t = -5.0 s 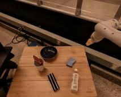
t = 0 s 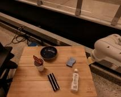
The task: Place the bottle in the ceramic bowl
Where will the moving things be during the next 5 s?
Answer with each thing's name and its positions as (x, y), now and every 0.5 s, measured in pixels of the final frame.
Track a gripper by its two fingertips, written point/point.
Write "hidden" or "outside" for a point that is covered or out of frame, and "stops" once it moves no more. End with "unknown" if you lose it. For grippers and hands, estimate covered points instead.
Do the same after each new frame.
robot's right gripper: (86, 64)/(97, 58) (84, 68)/(94, 62) (73, 77)/(84, 71) (73, 77)/(84, 71) (73, 78)/(83, 72) (70, 78)/(81, 73) (68, 77)/(80, 77) (69, 78)/(81, 78) (69, 79)/(81, 79) (69, 79)/(81, 80) (70, 80)/(81, 80)

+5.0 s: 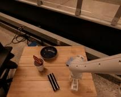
clear plastic bottle with white label: (75, 80) (75, 78) (74, 76) (73, 74) (73, 72) (72, 71) (72, 69) (71, 67) (70, 65) (70, 63) (69, 61)
robot's right gripper: (70, 80)/(81, 80) (69, 80)/(81, 81) (69, 80)/(80, 81) (71, 80)/(79, 80) (68, 80)/(82, 80) (69, 80)/(82, 81) (72, 80)/(78, 80) (74, 77)/(76, 77) (72, 72)/(75, 72) (70, 67)/(72, 66) (67, 63)/(70, 62)

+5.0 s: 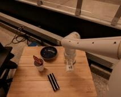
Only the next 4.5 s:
clear plastic bottle with white label: (69, 61) (67, 59) (65, 57) (63, 55) (61, 53) (59, 51) (56, 49) (54, 47) (52, 45) (50, 43)
robot's right gripper: (67, 63)/(70, 62) (63, 58)/(65, 57) (63, 55)/(66, 54) (59, 51)/(62, 51) (55, 49)/(58, 48) (52, 47)/(54, 47) (51, 46)/(53, 45) (50, 44)/(52, 43) (50, 43)/(52, 42) (49, 43)/(51, 42)

